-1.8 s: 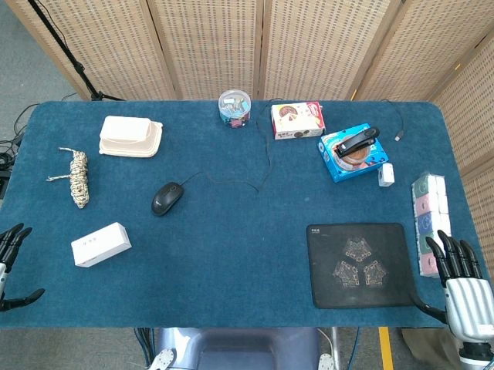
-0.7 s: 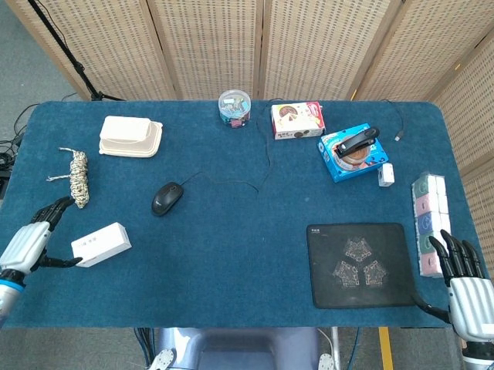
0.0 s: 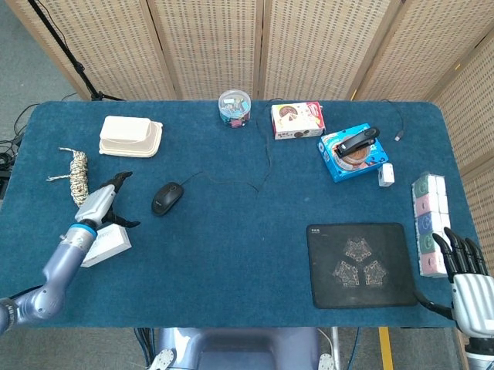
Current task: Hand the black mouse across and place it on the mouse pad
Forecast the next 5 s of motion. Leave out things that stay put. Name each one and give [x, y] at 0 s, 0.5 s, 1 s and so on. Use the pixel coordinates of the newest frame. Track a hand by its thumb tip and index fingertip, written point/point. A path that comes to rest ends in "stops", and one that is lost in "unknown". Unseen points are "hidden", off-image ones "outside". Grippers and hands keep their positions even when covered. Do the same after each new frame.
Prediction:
black wired mouse: [168, 198] [168, 198] [168, 198] [168, 198] [172, 197] [200, 207] [236, 222] [258, 234] [263, 237] stops
left robot hand: [140, 223]/[132, 173] [161, 216]/[154, 166] [174, 214]/[164, 167] [175, 211]/[170, 178] [179, 209]/[174, 181] [205, 218]/[201, 189] [238, 235]/[238, 204] [260, 250]/[265, 208] [260, 250]/[266, 195] [207, 228]/[211, 171] [126, 224]/[124, 165]
right robot hand: [415, 291]/[433, 234] [418, 290]/[438, 231] [420, 289]/[442, 230] [421, 288]/[443, 230] [419, 289]/[441, 230] [418, 289]/[440, 230] [414, 291]/[434, 232] [411, 292]/[430, 234] [410, 294]/[428, 234] [405, 296]/[419, 236] [386, 291]/[388, 233]

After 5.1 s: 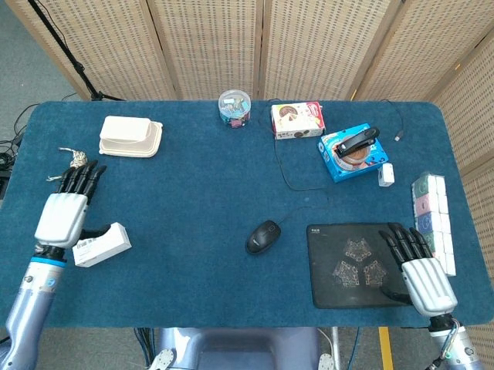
black wired mouse: [263, 237] [263, 237] [263, 237] [263, 237] [263, 237] [263, 237] [264, 237] [291, 236] [336, 239] [365, 249] [361, 252]
left robot hand: [110, 226]/[106, 166] [59, 243]/[40, 182] [51, 243]/[27, 181] [44, 243]/[17, 179] [40, 241]/[11, 178] [36, 241]/[8, 177] [37, 242]/[9, 178] [45, 244]/[20, 181] [57, 247]/[38, 185] [62, 247]/[45, 185] [63, 247]/[46, 186]
right robot hand: [381, 288]/[379, 231] [315, 280]/[286, 229] [276, 263]/[250, 225] [253, 251]/[232, 223] [252, 247]/[241, 225] [252, 246]/[242, 226] [253, 247]/[243, 228] [280, 247]/[270, 229] [325, 249]/[319, 231] [354, 258]/[349, 244] [351, 262]/[347, 247]

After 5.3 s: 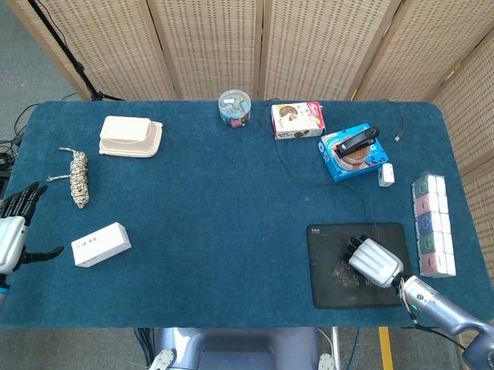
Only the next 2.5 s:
left robot hand: [64, 247]/[47, 186] [64, 247]/[48, 186] [62, 247]/[45, 186] [58, 250]/[40, 189] [49, 265]/[27, 204] [45, 272]/[23, 213]
right robot hand: [349, 264]/[346, 250] [348, 266]/[342, 255] [350, 269]/[335, 255] [370, 276]/[349, 247] [394, 284]/[384, 229] [400, 286]/[410, 226]

